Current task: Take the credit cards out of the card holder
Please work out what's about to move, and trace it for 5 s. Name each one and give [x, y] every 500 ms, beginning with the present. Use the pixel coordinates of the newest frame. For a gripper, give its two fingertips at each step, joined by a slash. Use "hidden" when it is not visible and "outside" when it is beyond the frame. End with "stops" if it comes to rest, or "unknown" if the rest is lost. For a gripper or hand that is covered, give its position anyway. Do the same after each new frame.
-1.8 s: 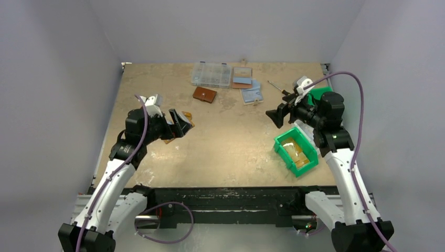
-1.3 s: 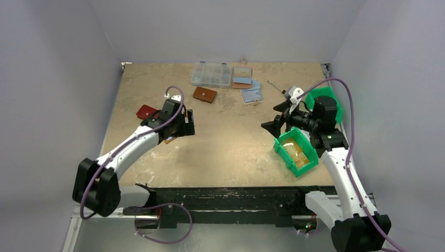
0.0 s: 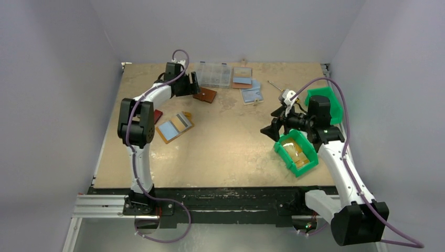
brown leather card holder: [204, 95] [208, 94] [213, 111] [222, 142] [227, 154] [229, 157] stops
left gripper: [199, 92]/[195, 72] [199, 92]/[196, 85] [203, 110]/[202, 107] [215, 144]/[216, 141] [221, 159]/[218, 150] [224, 168]/[220, 152] [226, 174]/[226, 154] [229, 173]/[236, 155] [231, 163]/[238, 145] [232, 156]/[240, 139] [233, 154]/[240, 140]
right gripper: [261, 131]/[271, 114] [261, 131]/[271, 115] [261, 132]/[270, 115] [260, 132]/[270, 115] [260, 133]/[270, 116] [260, 133]/[270, 117] [261, 135]/[270, 118] [261, 141]/[267, 122] [261, 148]/[264, 128] stops

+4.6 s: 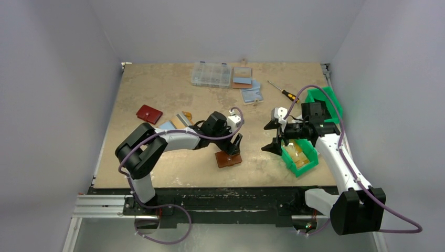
brown leather card holder: [228, 158] [228, 158] [228, 158] [228, 158] [228, 158] [228, 158] [228, 158] [228, 158] [229, 157] [233, 152] [236, 146]
left gripper: [232, 155]/[241, 139] [232, 154]/[240, 140] [232, 152]/[238, 142] [231, 152]/[237, 145] [231, 154]/[236, 147] [227, 153]/[231, 149] [217, 155]/[221, 150] [207, 157]/[211, 151] [214, 169]/[213, 163] [231, 168]/[226, 160] [239, 166]/[232, 159]
right gripper: [261, 149]/[264, 128] [261, 149]/[264, 128] [261, 149]/[264, 129] [261, 150]/[264, 129] [261, 150]/[264, 129] [261, 150]/[263, 130] [256, 154]/[257, 133] [250, 157]/[250, 137] stops

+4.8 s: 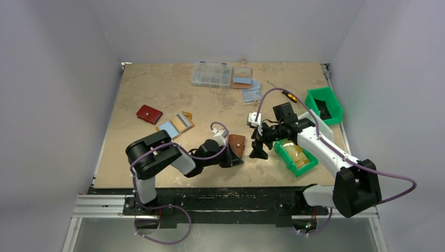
left gripper: [243, 163]/[236, 156] [233, 165]/[223, 154] [227, 159]/[213, 142] [227, 158]/[214, 142] [227, 158]/[215, 142] [227, 158]/[214, 142] [226, 156]/[212, 140] [226, 155]/[212, 139] stops
right gripper: [250, 157]/[251, 139] [249, 156]/[251, 139] [245, 152]/[248, 134] [237, 141]/[241, 120] [237, 139]/[241, 118] [239, 140]/[239, 122] [234, 147]/[226, 134] [234, 149]/[223, 139] [235, 149]/[225, 140] [238, 147]/[231, 143] [238, 146]/[235, 141]

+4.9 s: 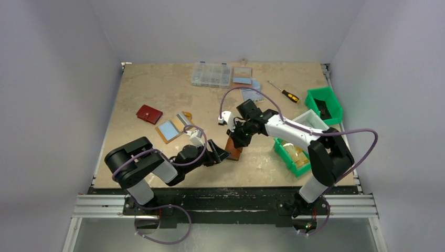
brown leather card holder: [234, 148] [233, 147] [231, 146] [231, 146] [225, 152] [223, 155] stops
left gripper: [229, 154]/[211, 140] [226, 154]/[210, 140] [225, 153]/[213, 142] [223, 152]/[219, 145] [216, 156]/[212, 152] [212, 158]/[208, 154] [212, 159]/[209, 156] [215, 159]/[211, 156] [212, 160]/[209, 157] [211, 159]/[205, 153] [206, 154]/[194, 144]
right gripper: [238, 146]/[235, 141] [237, 143]/[235, 140] [237, 142]/[235, 139] [238, 142]/[236, 139] [240, 146]/[236, 136] [239, 145]/[236, 130] [236, 144]/[236, 130] [232, 149]/[233, 138] [232, 157]/[228, 148] [234, 161]/[228, 153] [233, 162]/[226, 152]

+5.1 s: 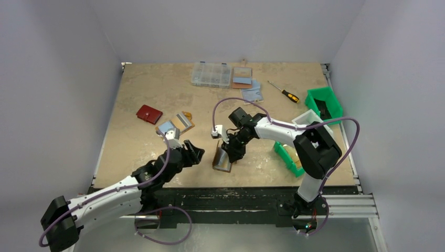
left gripper: [204, 152]/[190, 141] [219, 164]/[204, 150] [219, 162]/[207, 149] [220, 161]/[210, 149] [220, 160]/[212, 148] [222, 157]/[210, 145] [224, 159]/[211, 145] [223, 160]/[208, 147] [222, 161]/[205, 148] [220, 161]/[202, 149] [220, 161]/[202, 149]
right gripper: [232, 162]/[225, 151] [223, 156]/[218, 142] [223, 154]/[219, 140] [223, 151]/[220, 138] [225, 149]/[223, 137] [232, 152]/[233, 138] [229, 156]/[226, 148] stops

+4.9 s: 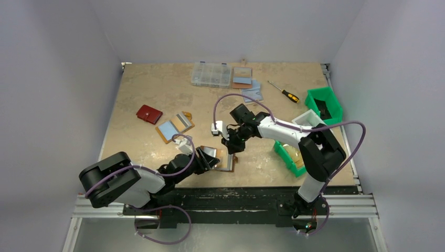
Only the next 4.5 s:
right gripper: [230, 154]/[226, 148] [229, 156]/[225, 149] [228, 159]/[224, 151] [227, 158]/[223, 150] [226, 159]/[220, 149] [225, 159]/[219, 149] [225, 159]/[219, 148] [224, 158]/[219, 147] [224, 159]/[218, 147] [223, 162]/[214, 145]

